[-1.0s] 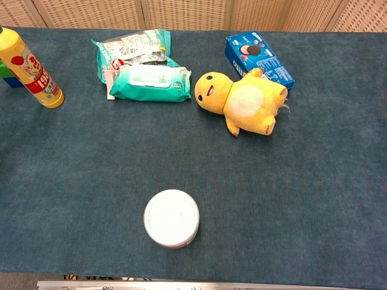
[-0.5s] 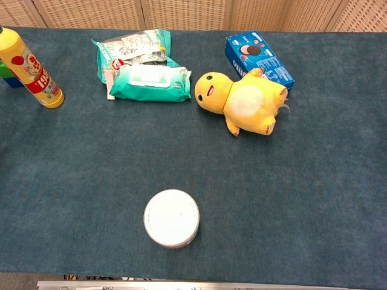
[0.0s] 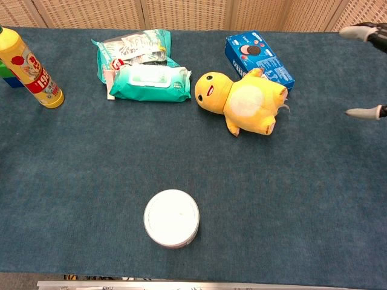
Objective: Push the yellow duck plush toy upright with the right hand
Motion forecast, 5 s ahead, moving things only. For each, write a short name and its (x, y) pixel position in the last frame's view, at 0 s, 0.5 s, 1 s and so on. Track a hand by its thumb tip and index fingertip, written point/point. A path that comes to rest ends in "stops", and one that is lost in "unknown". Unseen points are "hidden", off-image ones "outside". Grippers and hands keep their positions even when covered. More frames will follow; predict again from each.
right robot hand: (346, 112)/(340, 32) (280, 108)/(263, 55) (244, 128)/(221, 78) (231, 136)/(208, 88) (233, 145)/(208, 98) (244, 144)/(217, 94) (256, 145)/(230, 95) (254, 146)/(226, 93) (260, 149)/(233, 99) (259, 150)/(230, 97) (264, 149)/(235, 98)

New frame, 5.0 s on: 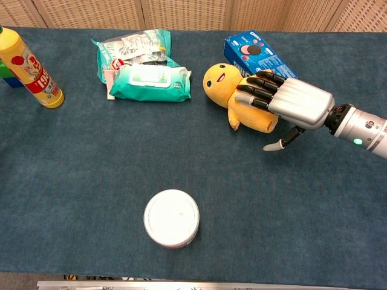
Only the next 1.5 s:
right robot hand: (264, 149)/(235, 98) (287, 123)/(262, 62) (319, 101)/(298, 31) outside

